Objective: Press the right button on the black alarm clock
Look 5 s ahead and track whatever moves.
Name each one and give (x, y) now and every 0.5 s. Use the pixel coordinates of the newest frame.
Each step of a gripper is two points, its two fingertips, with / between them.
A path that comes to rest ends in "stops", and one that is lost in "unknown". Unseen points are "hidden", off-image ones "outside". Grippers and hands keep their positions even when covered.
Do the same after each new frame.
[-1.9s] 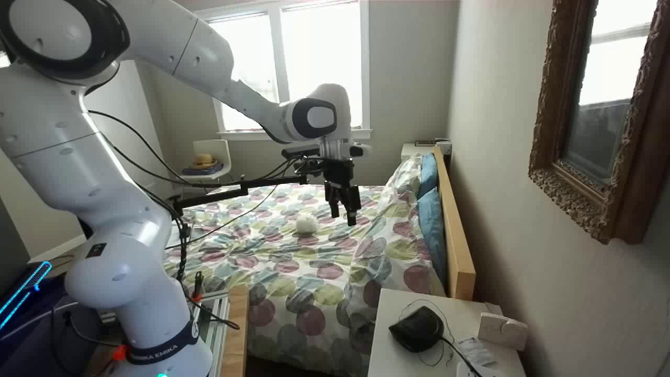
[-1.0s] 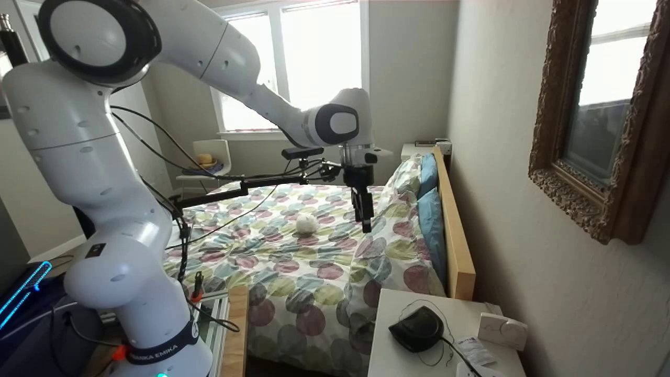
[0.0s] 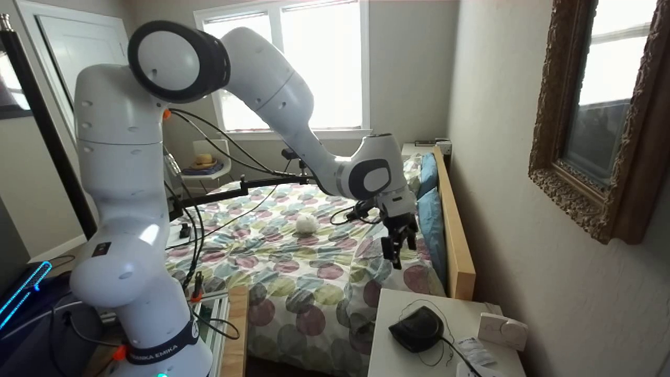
gripper: (399, 267)/(413, 249) (403, 291)/(428, 276) (400, 292)/(425, 278) (402, 296)/(419, 287) (404, 300)/(407, 299) (404, 311)/(405, 311) (404, 318)/(404, 317) stops

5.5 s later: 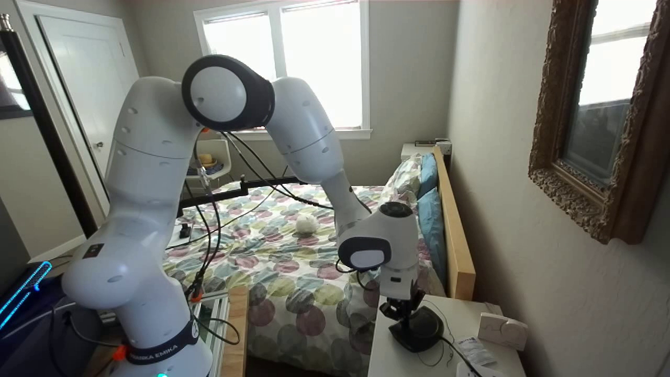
gripper: (404, 323)/(405, 323) (404, 324)/(405, 323) (404, 323)/(404, 323) (405, 324)/(406, 323) (403, 320)/(403, 320) (402, 321)/(402, 320) (403, 321)/(403, 320) (407, 322)/(408, 321) (407, 324)/(407, 323) (409, 314)/(409, 314) (385, 275)/(398, 269)

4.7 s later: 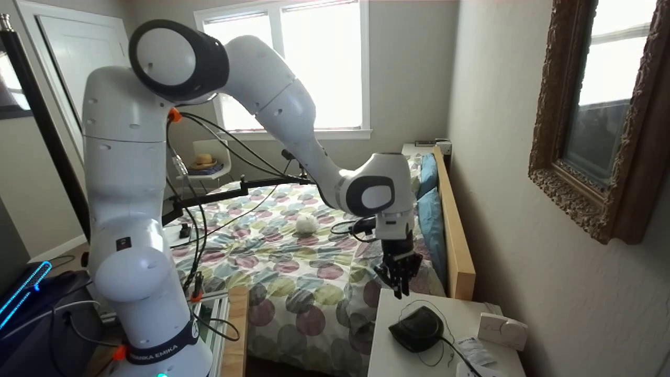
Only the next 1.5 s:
gripper: (400, 298)/(406, 295) (373, 259)/(393, 251) (382, 250)/(398, 237) (396, 259)/(401, 244)

